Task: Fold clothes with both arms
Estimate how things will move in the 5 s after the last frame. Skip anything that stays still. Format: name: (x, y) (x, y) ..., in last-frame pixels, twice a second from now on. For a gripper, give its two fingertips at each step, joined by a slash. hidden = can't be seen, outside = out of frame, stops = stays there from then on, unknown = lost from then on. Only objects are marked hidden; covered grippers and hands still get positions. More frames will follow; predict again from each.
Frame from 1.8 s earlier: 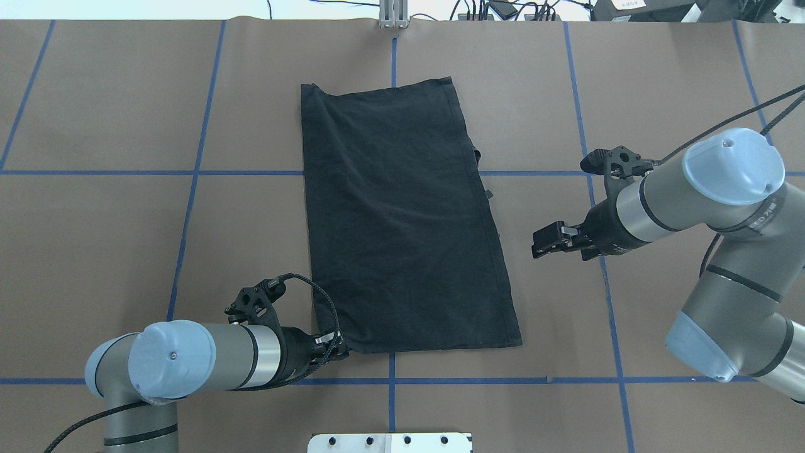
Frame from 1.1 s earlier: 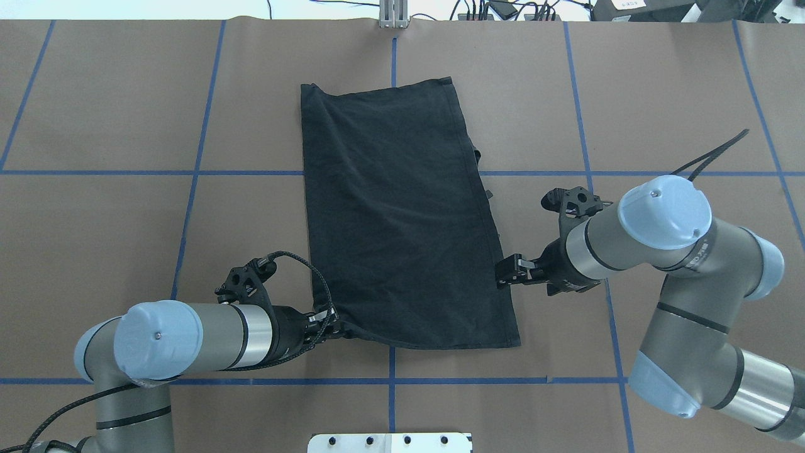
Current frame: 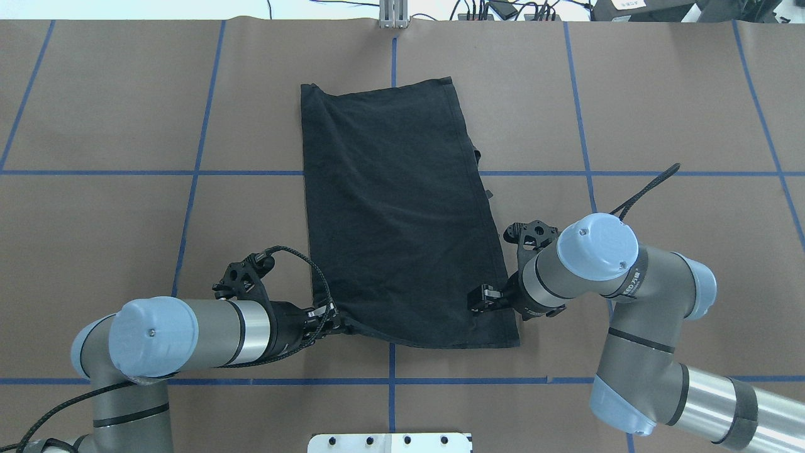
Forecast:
black garment: (405, 220) (405, 220) (405, 220) (405, 220) (404, 220) (404, 219) (407, 229) (413, 253) (419, 275) (422, 258) (426, 240)
robot's left gripper: (340, 325)/(342, 324) (341, 325)/(342, 324) (341, 325)/(342, 324) (341, 325)/(342, 324) (340, 324)/(341, 324) (339, 322)/(340, 321) (331, 320)/(332, 319) (326, 344)/(327, 343) (304, 374)/(305, 374) (313, 377)/(315, 376) (332, 294)/(333, 293)
robot's right gripper: (476, 311)/(521, 315) (475, 313)/(520, 317) (474, 321)/(519, 324) (478, 324)/(511, 326) (484, 326)/(503, 327) (493, 324)/(493, 324) (495, 346)/(496, 346) (489, 402)/(490, 403) (485, 417)/(486, 417) (497, 365)/(498, 365) (513, 285)/(514, 285)

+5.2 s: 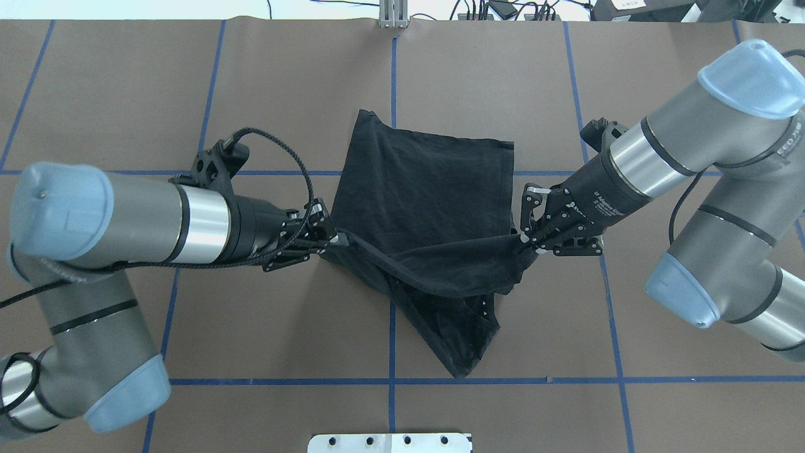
black garment: (431, 224) (425, 210) (424, 202) (425, 193) (426, 186) (427, 180) stops
robot's left gripper: (343, 241)/(344, 240) (328, 146)/(329, 145) (342, 123)/(343, 122) (353, 112)/(354, 111) (343, 101)/(344, 100) (355, 91)/(356, 90) (347, 79)/(360, 63) (316, 77)/(347, 43) (276, 104)/(310, 76) (222, 126)/(256, 103) (163, 146)/(198, 128)
robot's right gripper: (515, 250)/(516, 251) (504, 174)/(504, 175) (503, 142)/(504, 142) (500, 127)/(501, 128) (506, 126)/(507, 126) (502, 122)/(503, 123) (508, 109)/(516, 116) (499, 81)/(531, 112) (437, 99)/(474, 129) (379, 131)/(424, 148) (351, 181)/(398, 181)

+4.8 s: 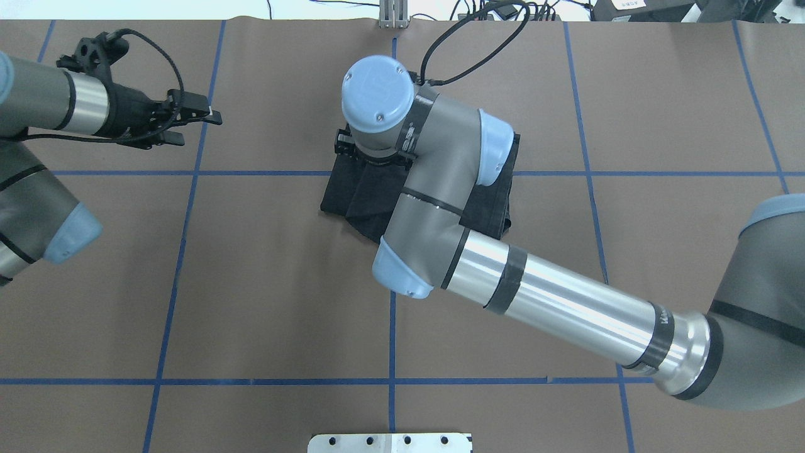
robot's left gripper: (178, 141)/(213, 123) (155, 148)/(190, 131) (152, 149)/(187, 131) (152, 149)/(187, 131) (151, 149)/(186, 131) (152, 149)/(187, 131) (152, 149)/(187, 130) (153, 148)/(188, 130) (158, 147)/(193, 128) (167, 144)/(201, 122) (170, 142)/(204, 119)
robot's right gripper: (357, 164)/(404, 169) (346, 200)/(390, 191) (336, 203)/(374, 192) (338, 212)/(373, 201) (341, 220)/(370, 210) (345, 226)/(370, 218) (357, 218)/(361, 217) (358, 207)/(358, 207) (384, 183)/(384, 183) (467, 138)/(468, 138) (521, 123)/(521, 123)

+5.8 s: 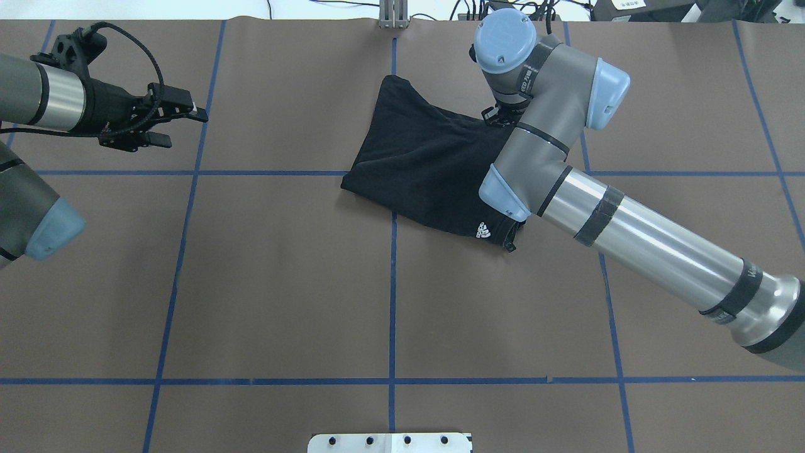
robot's left gripper: (171, 140)/(205, 118) (144, 123)/(179, 104) (42, 70)/(86, 73) outside outside outside outside outside outside outside outside
robot's right gripper: (513, 117)/(538, 105) (541, 72)/(589, 61) (673, 77)/(725, 67) (797, 112)/outside outside outside outside outside outside outside outside

